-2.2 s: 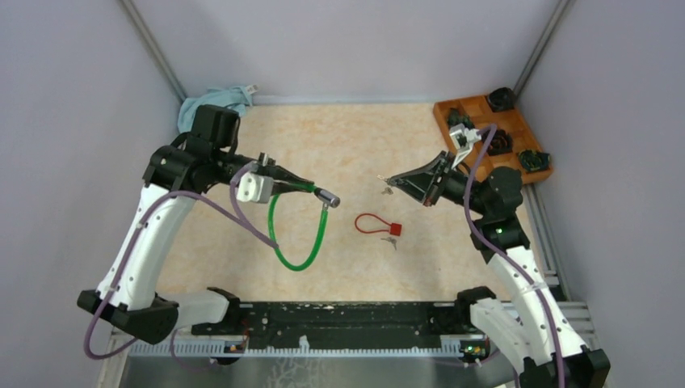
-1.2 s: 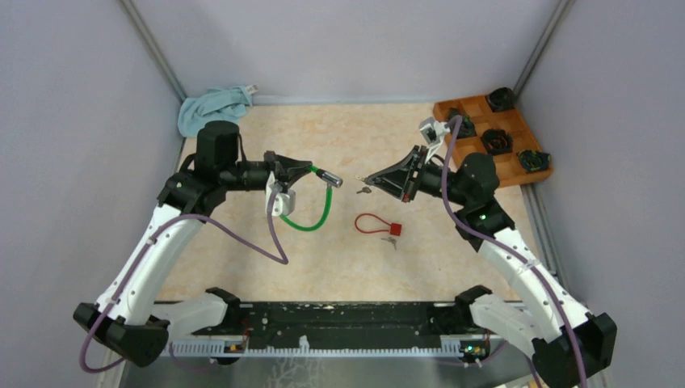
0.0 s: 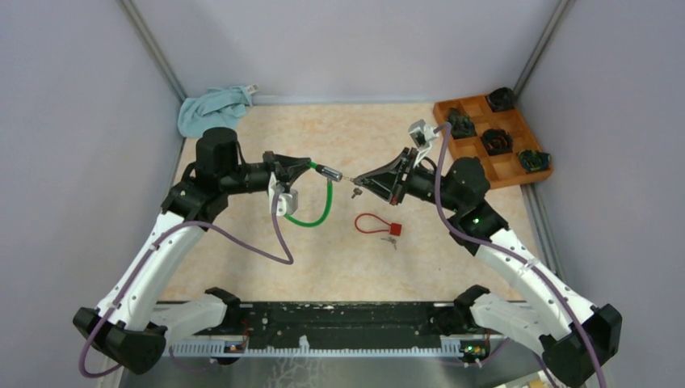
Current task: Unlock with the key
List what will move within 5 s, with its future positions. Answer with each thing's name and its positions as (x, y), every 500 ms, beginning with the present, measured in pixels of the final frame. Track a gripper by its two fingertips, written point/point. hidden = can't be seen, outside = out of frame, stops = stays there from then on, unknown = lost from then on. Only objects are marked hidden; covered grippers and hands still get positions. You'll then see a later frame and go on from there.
green cable lock: (305, 194) (305, 194) (304, 193) (303, 193) (301, 193) (300, 192) (297, 185) (296, 170) (297, 162) stops
larger metal keys on a ring: (354, 188) (354, 188) (353, 189) (353, 188) (352, 187) (348, 185) (341, 183) (336, 186) (338, 188) (348, 186) (348, 182)
robot's left gripper: (310, 164)/(310, 164) (310, 164)/(310, 164) (310, 164)/(310, 164) (310, 165)/(310, 165) (310, 165)/(310, 165) (309, 166)/(309, 166) (308, 160)/(308, 160) (307, 154)/(307, 154) (313, 149)/(313, 149) (311, 155)/(311, 155) (311, 149)/(311, 149)
robot's right gripper: (356, 178)/(357, 177) (354, 178)/(355, 177) (353, 179)/(353, 178) (354, 179)/(354, 178) (354, 177)/(354, 177) (348, 179)/(349, 178) (339, 173)/(340, 173) (336, 175)/(336, 175) (335, 181)/(335, 181) (346, 172)/(346, 172) (346, 170)/(345, 170)

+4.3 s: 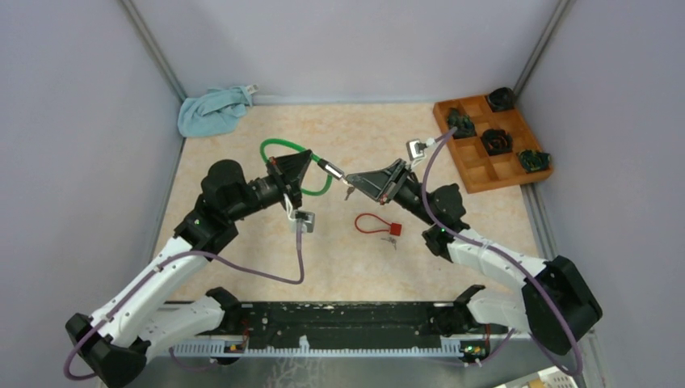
green cable lock: (300, 167) (296, 163) (299, 161) (307, 161) (315, 161) (322, 163) (320, 166) (313, 173) stops
larger metal keys on a ring: (349, 188) (347, 183) (349, 179) (353, 167) (357, 155) (361, 146) (358, 155) (355, 183) (352, 188) (356, 190) (350, 196)
robot's left gripper: (313, 156)/(313, 156) (311, 152)/(311, 152) (313, 148)/(313, 148) (316, 138)/(316, 138) (319, 133)/(319, 133) (319, 128)/(319, 128) (323, 137)/(323, 137) (319, 154)/(319, 154) stops
robot's right gripper: (347, 175)/(347, 175) (345, 172)/(345, 172) (349, 166)/(346, 168) (378, 156)/(377, 157) (344, 178)/(353, 166) (335, 169)/(336, 167) (345, 187)/(358, 177) (360, 174)/(367, 165) (350, 189)/(357, 184) (360, 188)/(365, 184) (345, 188)/(351, 184)

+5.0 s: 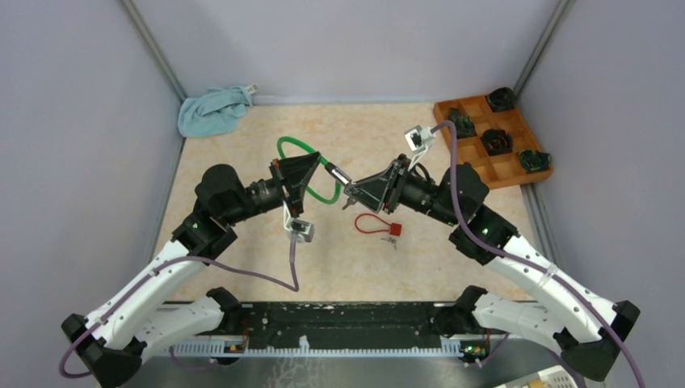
green cable lock: (311, 170) (311, 170) (309, 165) (302, 155) (298, 156) (306, 156) (311, 155) (315, 156) (320, 160) (333, 177) (342, 200)
larger metal keys on a ring: (350, 196) (354, 194) (345, 191) (343, 183) (346, 175) (353, 179) (357, 175) (358, 165) (360, 160) (368, 168) (336, 184)
robot's left gripper: (320, 157)/(320, 157) (321, 157)/(321, 157) (319, 154)/(319, 154) (314, 148)/(314, 148) (311, 143)/(311, 143) (321, 146)/(321, 146) (318, 134)/(318, 134) (320, 130)/(320, 130) (322, 127)/(322, 127) (327, 144)/(328, 146) (327, 152)/(329, 179)
robot's right gripper: (345, 188)/(350, 184) (353, 191)/(356, 189) (347, 187)/(347, 187) (346, 179)/(346, 179) (348, 172)/(348, 172) (363, 169)/(349, 177) (374, 180)/(373, 180) (336, 196)/(347, 179) (342, 176)/(343, 175) (355, 184)/(356, 183) (351, 202)/(352, 200)

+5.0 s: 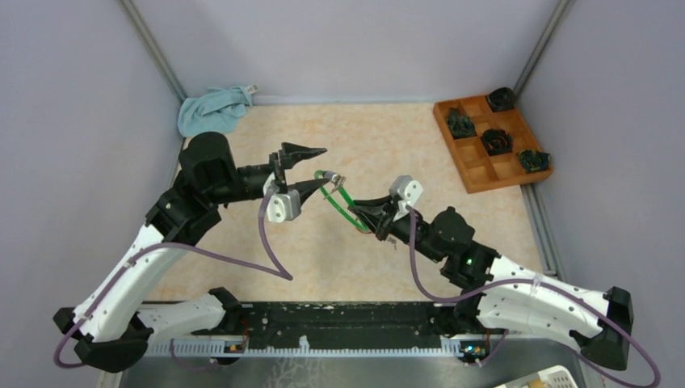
green cable lock: (342, 200) (342, 209) (340, 215) (334, 214) (328, 195) (325, 197) (325, 197) (325, 197) (325, 197) (321, 193) (314, 178)
larger metal keys on a ring: (336, 184) (332, 198) (324, 207) (325, 208) (321, 195) (320, 197) (320, 198) (321, 199) stops
robot's left gripper: (327, 152)/(330, 179) (328, 182)/(322, 206) (327, 196)/(323, 209) (322, 200)/(320, 208) (314, 182)/(314, 189) (315, 187)/(314, 195) (315, 188)/(314, 196) (315, 189)/(314, 196) (316, 187)/(315, 194) (317, 185)/(316, 192) (320, 184)/(319, 190)
robot's right gripper: (351, 202)/(352, 201) (354, 211)/(355, 210) (346, 218)/(347, 216) (340, 209)/(350, 194) (331, 188)/(340, 181) (319, 197)/(324, 194) (323, 195)/(329, 193) (322, 195)/(323, 194) (321, 194)/(323, 194) (324, 192)/(325, 192) (328, 193)/(329, 194)

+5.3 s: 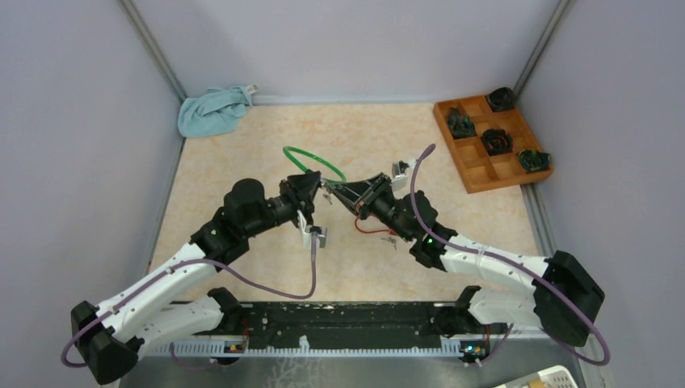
green cable lock: (315, 168) (320, 173) (331, 180) (340, 199) (341, 210) (338, 199) (336, 177) (334, 155) (328, 166) (327, 189) (325, 207)
larger metal keys on a ring: (327, 192) (331, 197) (333, 196) (337, 200) (331, 195) (322, 171) (318, 143) (314, 115) (313, 157) (316, 221) (318, 268)
robot's left gripper: (321, 175)/(321, 181) (325, 178)/(324, 184) (328, 174)/(328, 181) (333, 188)/(333, 196) (332, 190)/(332, 198) (316, 172)/(317, 180) (301, 138)/(304, 145) (302, 109)/(304, 115) (286, 147)/(287, 154) (302, 233)/(300, 239) (309, 227)/(300, 255)
robot's right gripper: (330, 185)/(330, 187) (351, 179)/(350, 190) (357, 190)/(372, 183) (347, 216)/(358, 196) (351, 218)/(352, 216) (364, 213)/(365, 212) (367, 163)/(382, 163) (371, 153)/(391, 155) (379, 166)/(399, 169) (381, 182)/(401, 187) (390, 203)/(408, 208)

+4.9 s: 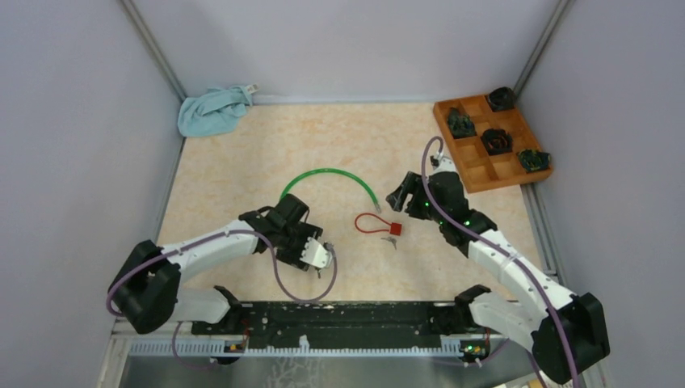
red cable padlock: (379, 224) (379, 224) (375, 223) (349, 218) stops
small silver keys: (390, 242) (390, 242) (390, 242) (390, 242) (390, 242) (390, 242) (390, 242) (389, 241) (386, 239) (375, 233) (363, 226)
robot's left gripper: (307, 235)/(298, 258) (308, 197)/(304, 227) (307, 182)/(307, 212) (302, 174)/(304, 206) (298, 164)/(304, 197) (299, 149)/(307, 183) (298, 148)/(307, 182) (299, 149)/(307, 183) (300, 150)/(309, 184) (307, 170)/(311, 205) (343, 208)/(336, 238)
robot's right gripper: (388, 197)/(408, 202) (392, 218)/(408, 223) (385, 228)/(399, 231) (356, 225)/(372, 226) (373, 220)/(386, 219) (389, 239)/(399, 237) (389, 240)/(398, 238) (388, 236)/(392, 235) (388, 236)/(389, 236) (377, 233)/(378, 233) (362, 224)/(363, 223)

